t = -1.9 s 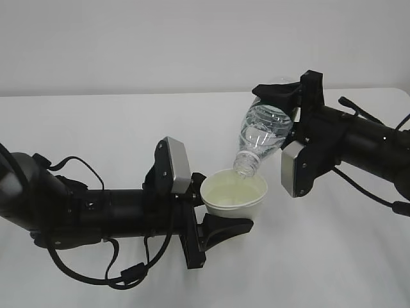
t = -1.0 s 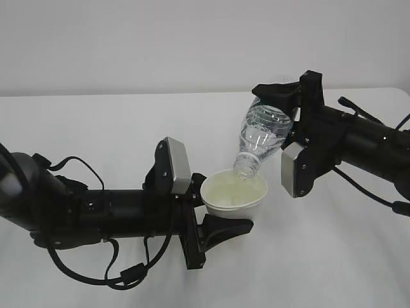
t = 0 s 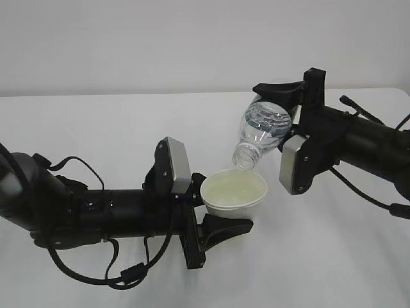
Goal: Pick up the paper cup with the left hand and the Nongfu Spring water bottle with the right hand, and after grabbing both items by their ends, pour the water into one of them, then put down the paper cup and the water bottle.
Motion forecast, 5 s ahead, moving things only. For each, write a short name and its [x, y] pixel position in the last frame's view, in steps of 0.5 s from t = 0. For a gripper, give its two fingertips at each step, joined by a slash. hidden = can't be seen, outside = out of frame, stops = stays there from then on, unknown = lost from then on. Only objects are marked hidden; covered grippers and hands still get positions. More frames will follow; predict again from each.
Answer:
clear plastic water bottle: [266, 123] [268, 117] [269, 111] [274, 102] [284, 90] [292, 82] [304, 76] [317, 71] [331, 67] [351, 68] [359, 79]
robot's right gripper: [256, 117]/[258, 91] [255, 115]/[259, 88] [254, 114]/[261, 85] [257, 108]/[269, 80] [263, 101]/[279, 74] [269, 94]/[289, 70] [280, 91]/[303, 71] [289, 85]/[314, 69] [302, 85]/[328, 73] [323, 84]/[351, 77] [330, 94]/[358, 89]

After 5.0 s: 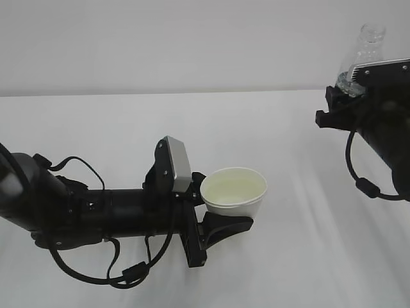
white paper cup: [234, 197] [233, 195] [233, 193] [233, 193] [233, 193] [233, 193] [233, 193] [233, 193] [232, 193] [231, 189] [230, 187]
clear plastic water bottle: [359, 79] [355, 90] [344, 110] [338, 122] [336, 128] [334, 131] stops
robot's left gripper: [239, 198]/[249, 221] [239, 197]/[249, 220] [238, 194]/[248, 217] [238, 194]/[248, 217] [238, 194]/[248, 217] [238, 194]/[248, 217] [238, 194]/[248, 217] [238, 194]/[248, 217] [238, 194]/[248, 217] [236, 191]/[247, 213] [235, 188]/[247, 210]
robot's right gripper: [330, 94]/[358, 89] [327, 105]/[354, 100] [319, 126]/[345, 122] [312, 134]/[337, 130] [311, 138]/[336, 134] [310, 143]/[334, 139] [310, 144]/[334, 140] [307, 145]/[337, 141] [308, 148]/[338, 144] [310, 149]/[341, 145] [318, 151]/[350, 147]

